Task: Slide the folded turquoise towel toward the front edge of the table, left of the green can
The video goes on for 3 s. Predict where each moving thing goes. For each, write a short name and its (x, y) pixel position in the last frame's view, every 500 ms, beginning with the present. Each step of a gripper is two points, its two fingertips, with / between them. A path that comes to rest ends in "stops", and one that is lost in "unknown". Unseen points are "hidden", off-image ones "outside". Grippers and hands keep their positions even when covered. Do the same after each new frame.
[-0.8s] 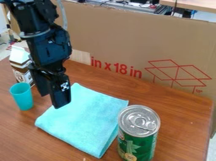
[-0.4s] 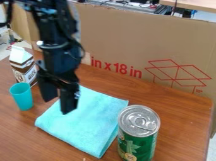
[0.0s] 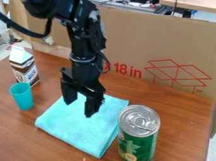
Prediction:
folded turquoise towel: (84, 118) (84, 118) (80, 123) (71, 131) (58, 144) (48, 154) (52, 153)
black robot gripper: (69, 104)/(89, 117) (72, 106)/(90, 118) (69, 117)/(87, 128) (59, 128)/(78, 139) (44, 142)/(63, 151) (34, 150)/(53, 158) (46, 132)/(66, 144)

